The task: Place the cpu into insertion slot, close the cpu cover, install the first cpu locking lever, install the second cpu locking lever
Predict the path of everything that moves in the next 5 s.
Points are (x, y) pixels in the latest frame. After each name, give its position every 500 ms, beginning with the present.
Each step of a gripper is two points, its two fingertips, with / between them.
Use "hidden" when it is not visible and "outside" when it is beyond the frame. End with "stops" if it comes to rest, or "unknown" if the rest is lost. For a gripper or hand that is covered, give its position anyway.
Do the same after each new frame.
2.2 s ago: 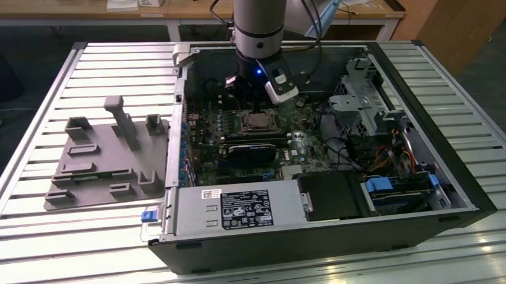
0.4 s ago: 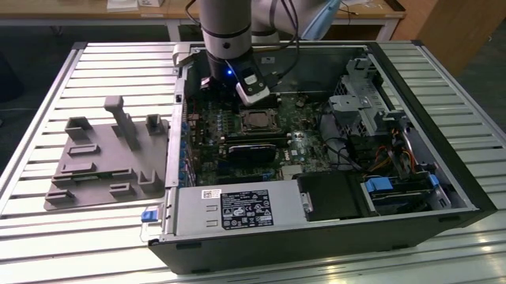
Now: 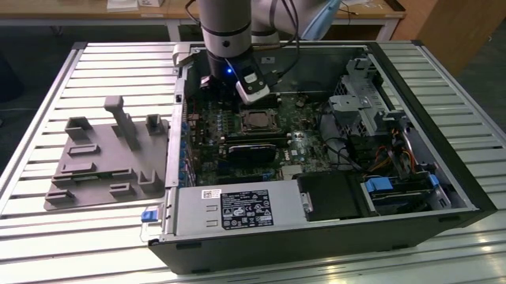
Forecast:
gripper: (237, 113)/(237, 113) (237, 111)/(237, 111) (237, 108)/(237, 108) (236, 108)/(236, 108) (234, 106)/(234, 106) (232, 104)/(232, 104) (231, 101)/(231, 101) stops

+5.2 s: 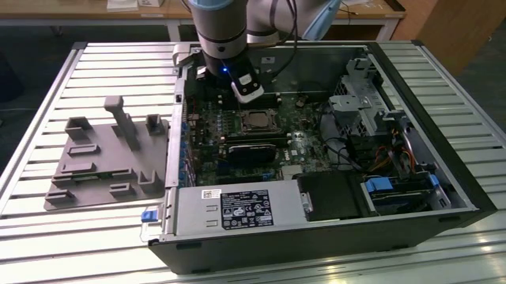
metal cpu locking lever: (239, 99) (243, 101) (247, 102) (251, 104) stops
gripper: (233, 98)/(233, 98) (238, 98)/(238, 98) (245, 98)/(245, 98) (250, 97)/(250, 97) (254, 97)/(254, 97) (258, 98)/(258, 98) (261, 99)/(261, 99) stops

